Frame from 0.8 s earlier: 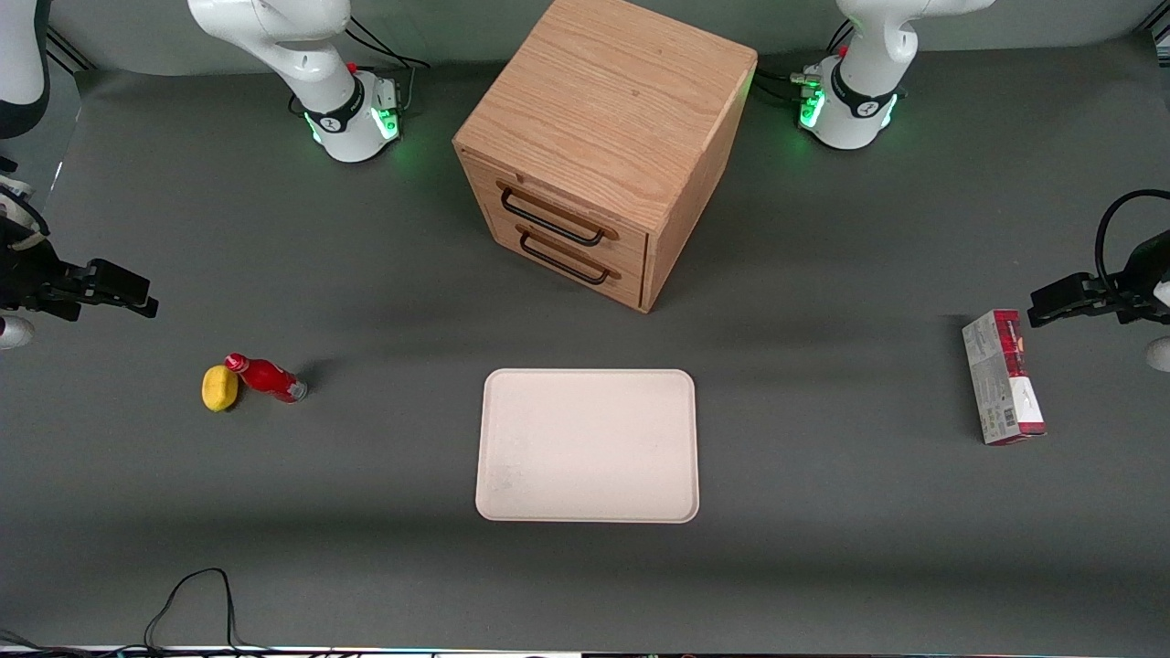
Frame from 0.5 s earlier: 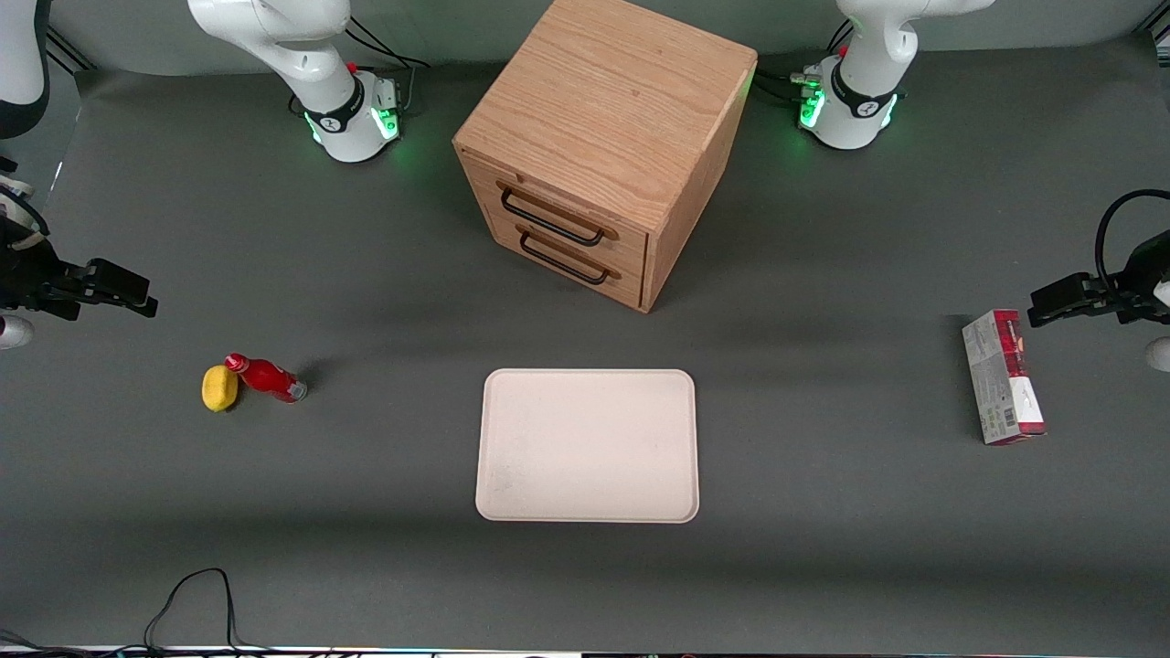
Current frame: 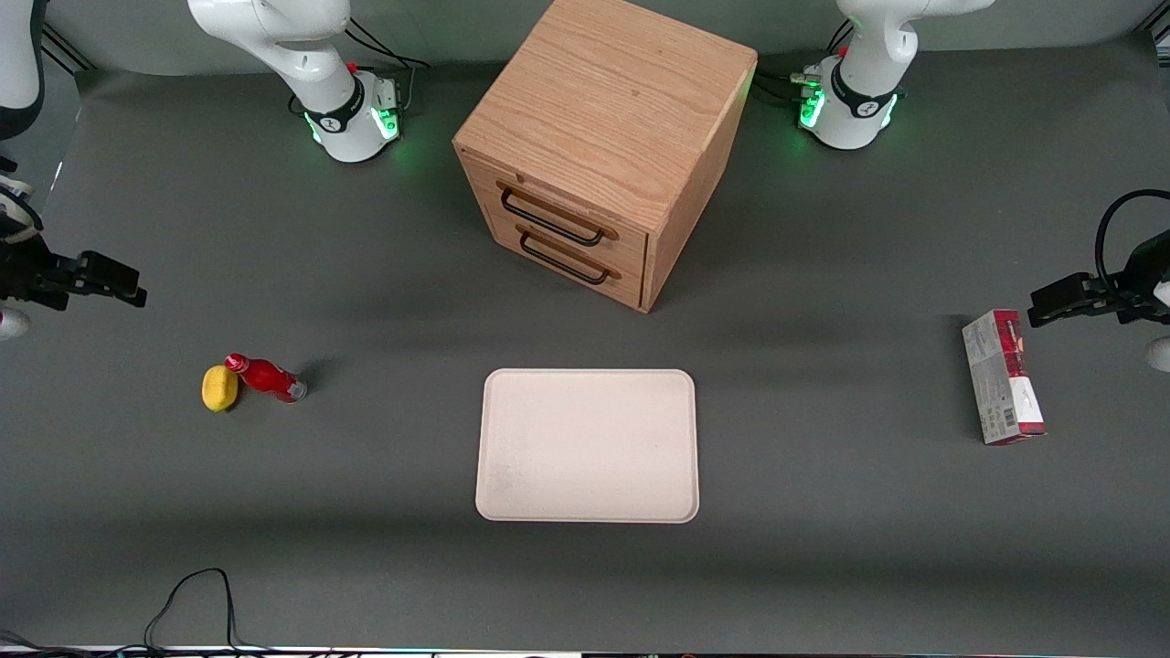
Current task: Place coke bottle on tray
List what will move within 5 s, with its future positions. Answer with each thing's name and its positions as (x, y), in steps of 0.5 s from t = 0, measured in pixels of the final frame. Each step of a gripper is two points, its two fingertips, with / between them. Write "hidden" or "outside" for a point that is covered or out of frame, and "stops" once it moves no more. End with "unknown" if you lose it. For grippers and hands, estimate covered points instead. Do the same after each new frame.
red coke bottle: (267, 378) (267, 378) (267, 378) (267, 378) (267, 378) (267, 378) (266, 380) (264, 381) (231, 374) (236, 375) (243, 376)
gripper: (72, 305)/(143, 302) (78, 269)/(147, 261) (164, 323)/(221, 316) (196, 354)/(250, 346) (216, 355)/(267, 349) (211, 366)/(264, 359) (223, 367)/(264, 361) (237, 368)/(254, 365) (198, 364)/(217, 361) (81, 315)/(106, 311) (200, 360)/(225, 352)

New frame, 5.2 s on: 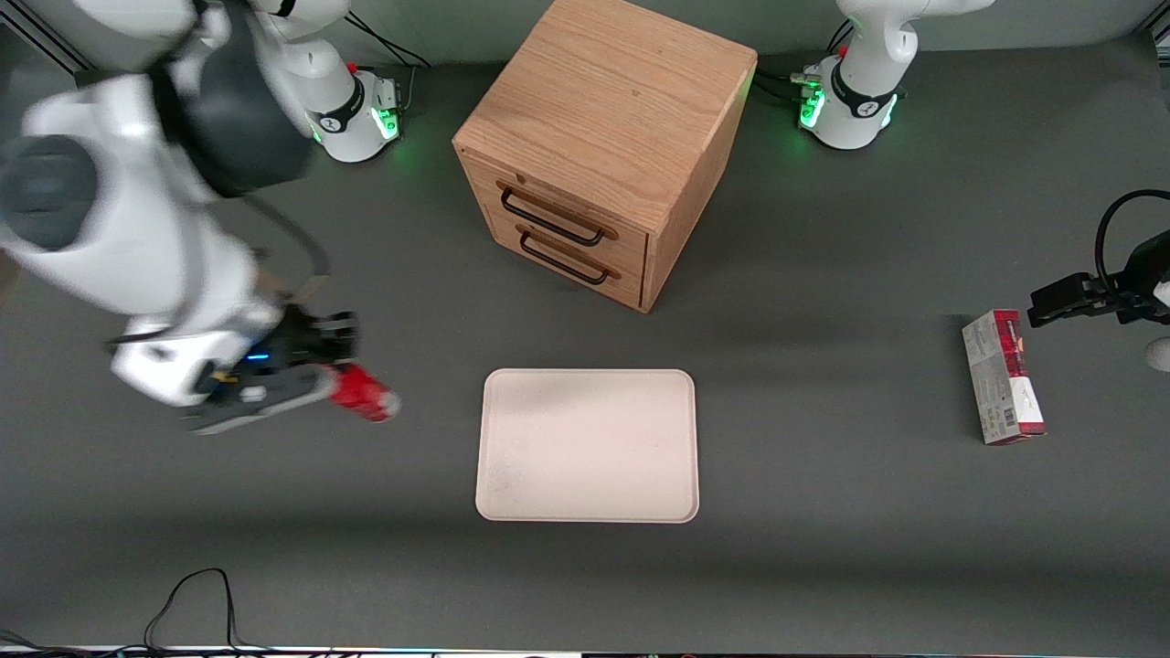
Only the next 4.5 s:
red coke bottle: (355, 389) (476, 378) (498, 432) (500, 453) stops
gripper: (319, 374)/(343, 366) (448, 351)/(471, 340) (473, 414)/(492, 403) (481, 448)/(499, 439) (475, 460)/(506, 444) (443, 447)/(501, 417) (339, 339)/(413, 310) (162, 303)/(238, 293) (104, 295)/(175, 293) (93, 294)/(164, 294)

